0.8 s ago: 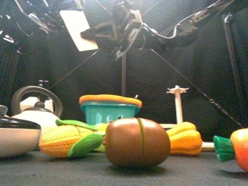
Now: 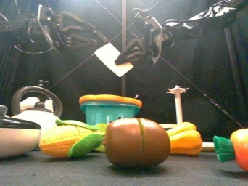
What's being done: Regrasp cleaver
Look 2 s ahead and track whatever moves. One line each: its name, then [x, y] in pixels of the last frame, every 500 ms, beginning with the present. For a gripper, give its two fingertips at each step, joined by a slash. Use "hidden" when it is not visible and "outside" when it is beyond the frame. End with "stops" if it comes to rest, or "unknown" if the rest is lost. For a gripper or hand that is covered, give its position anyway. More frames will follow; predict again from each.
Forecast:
toy cleaver with white blade: [113, 57] [115, 61] [116, 65] stops
left gripper: [95, 29]/[97, 42] [99, 38]/[100, 52] [104, 40]/[103, 52] [105, 41]/[104, 51] [106, 42]/[105, 50]
right gripper: [115, 62]/[117, 63] [119, 67]/[121, 68] [119, 71]/[121, 72] stops

